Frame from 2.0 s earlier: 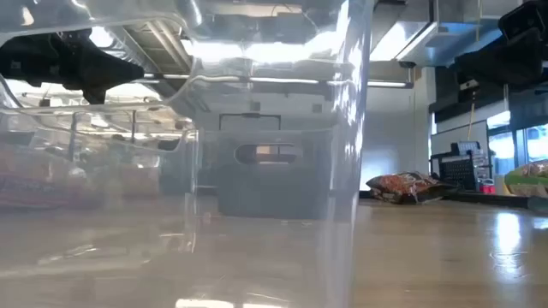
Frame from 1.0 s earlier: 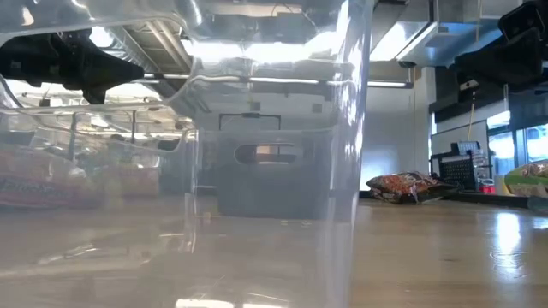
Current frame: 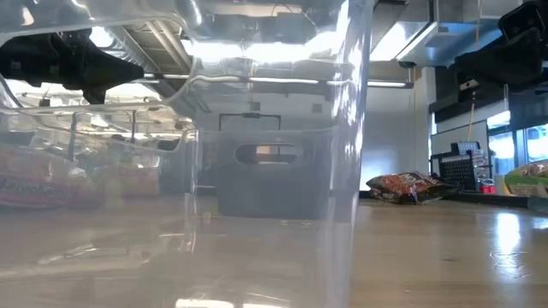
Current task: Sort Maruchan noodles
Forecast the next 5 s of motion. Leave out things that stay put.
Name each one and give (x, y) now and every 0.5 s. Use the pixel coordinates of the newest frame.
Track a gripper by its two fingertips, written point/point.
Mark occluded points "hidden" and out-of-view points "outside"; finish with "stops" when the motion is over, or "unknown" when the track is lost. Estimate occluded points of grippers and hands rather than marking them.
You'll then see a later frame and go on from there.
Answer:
robot's left gripper: (143, 73)/(143, 72) (144, 43)/(144, 42) (146, 22)/(146, 21) (173, 33)/(173, 32) (189, 60)/(189, 60) (189, 46)/(189, 46) (187, 34)/(187, 34) (198, 12)/(198, 11) (211, 24)/(211, 24) stops
robot's right gripper: (463, 61)/(461, 62) (449, 47)/(448, 48) (432, 41)/(432, 42) (421, 70)/(421, 70) (408, 82)/(409, 82) (383, 107)/(383, 107) (402, 125)/(408, 127) (412, 161)/(428, 163) (412, 177)/(427, 182) (403, 183)/(412, 188) (405, 177)/(406, 178)

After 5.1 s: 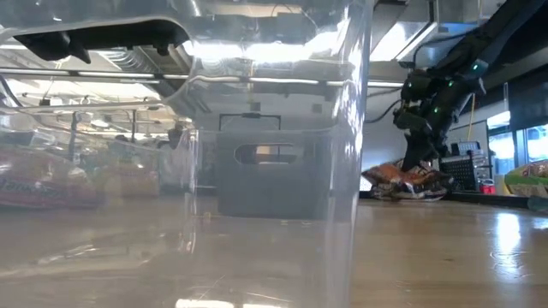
black and orange fire noodle packet: (401, 177) (374, 130) (349, 89) (332, 79) (310, 88) (304, 86) (298, 84) (294, 83) (294, 82) (294, 82) (293, 77)
robot's left gripper: (212, 23)/(212, 23) (214, 29)/(215, 29) (213, 26)/(214, 25) (240, 47)/(242, 35) (268, 74)/(271, 55) (276, 78)/(276, 58) (276, 77)/(276, 55) (276, 76)/(277, 60) (276, 73)/(277, 64) (277, 71)/(277, 66) (277, 68)/(277, 65)
robot's right gripper: (403, 169)/(404, 169) (380, 115)/(381, 116) (351, 75)/(351, 76) (337, 71)/(337, 72) (317, 92)/(317, 92) (309, 86)/(308, 84) (300, 73)/(300, 71) (293, 67)/(293, 66) (292, 66)/(292, 65) (302, 57)/(303, 53) (345, 39)/(342, 43)

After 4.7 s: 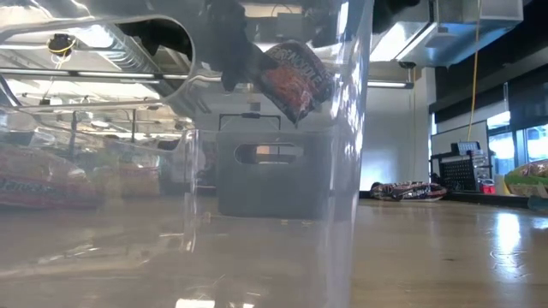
black and orange fire noodle packet: (294, 81) (293, 74) (295, 64) (295, 65) (296, 67) (295, 62) (289, 64) (278, 88) (275, 122) (274, 149) (273, 162)
robot's left gripper: (277, 70)/(277, 66) (277, 61)/(276, 58) (278, 57)/(277, 55) (278, 58)/(277, 56) (277, 65)/(277, 62) (251, 79)/(252, 74) (227, 110)/(227, 106) (228, 108)/(228, 105) stops
robot's right gripper: (317, 45)/(318, 43) (355, 55)/(351, 60) (317, 23)/(316, 41) (289, 49)/(290, 63) (289, 57)/(289, 61) (292, 63)/(293, 63) (290, 45)/(293, 46) (271, 79)/(273, 78) (266, 130)/(266, 128) (271, 148)/(271, 146) (274, 158)/(274, 156)

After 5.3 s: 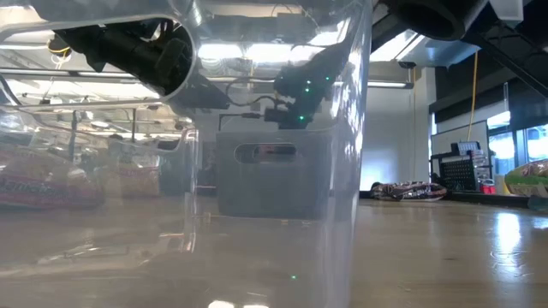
robot's left gripper: (230, 106)/(230, 101) (230, 106)/(230, 101) (230, 106)/(230, 101) (230, 105)/(230, 101) (233, 93)/(232, 88) (236, 83)/(234, 77) (236, 85)/(235, 78) (236, 85)/(235, 78) (236, 85)/(235, 79) (240, 94)/(240, 88) (242, 98)/(242, 92)
robot's right gripper: (274, 163)/(274, 161) (274, 164)/(275, 160) (273, 160)/(276, 154) (276, 132)/(278, 127) (338, 57)/(336, 63) (377, 78)/(377, 81) (394, 136)/(402, 137) (417, 172)/(427, 170) (411, 176)/(425, 175) (408, 189)/(419, 186) (411, 187)/(412, 187)

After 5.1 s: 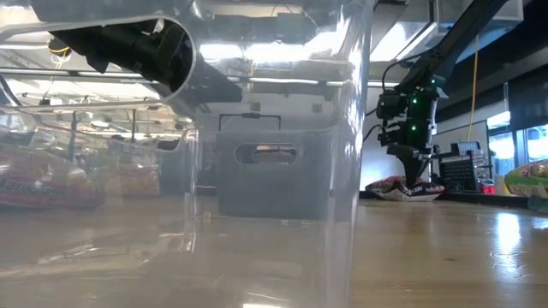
black noodle packet with white label: (405, 189) (378, 144) (351, 99) (354, 141) (373, 185) (389, 190) (389, 190) (387, 190) (379, 190) (369, 175) (362, 137)
green noodle packet: (534, 181) (534, 181) (534, 181) (534, 181) (534, 181) (534, 181) (534, 181) (536, 184) (538, 192) (535, 195) (533, 196)
robot's left gripper: (242, 98)/(242, 92) (245, 91)/(244, 85) (246, 90)/(247, 78) (257, 80)/(261, 53) (256, 83)/(260, 55) (255, 87)/(260, 62) stops
robot's right gripper: (411, 187)/(412, 187) (405, 149)/(405, 149) (366, 99)/(366, 99) (325, 69)/(325, 69) (326, 70)/(326, 70) (432, 120)/(421, 128) (423, 161)/(404, 153) (424, 185)/(398, 170) (402, 213)/(383, 189) (384, 193)/(382, 187) (376, 154)/(376, 154)

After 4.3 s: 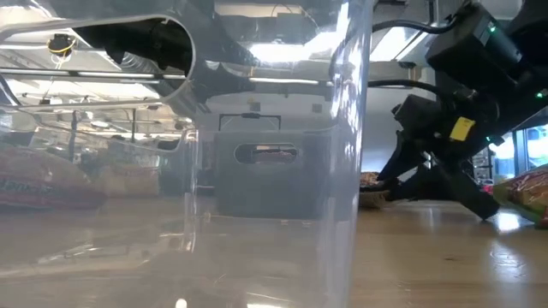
black noodle packet with white label: (372, 190) (364, 152) (357, 115) (350, 77) (335, 60) (320, 42) (306, 28) (295, 29) (284, 30) (275, 32) (272, 39)
robot's left gripper: (255, 86)/(260, 64) (255, 86)/(260, 63) (255, 86)/(260, 63) (257, 82)/(259, 62) (263, 57)/(262, 31) (266, 42)/(262, 15) (300, 48)/(298, 22) (307, 40)/(307, 20) (304, 51)/(306, 42) (268, 41)/(270, 40) (258, 60)/(255, 76)
robot's right gripper: (386, 198)/(380, 184) (382, 180)/(381, 179) (374, 101)/(374, 101) (362, 38)/(362, 38) outside outside outside outside outside (365, 28)/(358, 36) (352, 50)/(346, 67)

